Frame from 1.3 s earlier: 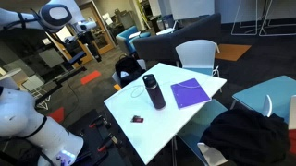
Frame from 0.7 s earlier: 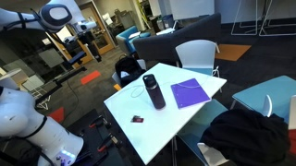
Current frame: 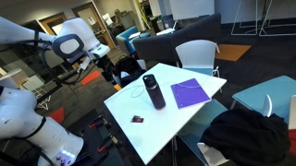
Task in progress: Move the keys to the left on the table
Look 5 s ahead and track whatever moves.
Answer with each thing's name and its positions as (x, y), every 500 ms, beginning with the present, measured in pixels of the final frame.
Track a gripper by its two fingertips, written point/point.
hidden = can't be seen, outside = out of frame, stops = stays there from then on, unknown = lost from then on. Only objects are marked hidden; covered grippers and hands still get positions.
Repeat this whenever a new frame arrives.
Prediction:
keys with red tag: (137, 119) (137, 119) (137, 119) (137, 119) (137, 119) (137, 119) (137, 119) (138, 119) (138, 117) (137, 108) (135, 90)
gripper: (116, 83)/(117, 76) (125, 105)/(128, 94) (126, 103)/(129, 93) (129, 109)/(131, 99) (131, 117)/(134, 107) (133, 119)/(137, 109) (134, 121)/(137, 112) (135, 122)/(138, 114) (138, 118)/(139, 116) (137, 114)/(138, 112) (134, 90)/(134, 89)

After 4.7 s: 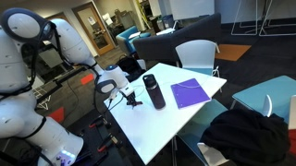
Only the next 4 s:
keys with red tag: (136, 104) (135, 83) (137, 78) (142, 72) (148, 68) (152, 70) (155, 76) (157, 79) (157, 79)
gripper: (136, 106)/(136, 105) (134, 85)/(134, 83) (137, 80)/(136, 79) (141, 72)/(141, 71) (148, 68)/(147, 67) (152, 71)/(152, 70) (156, 75)/(155, 73) (153, 73)/(151, 67) (148, 69)/(144, 63)

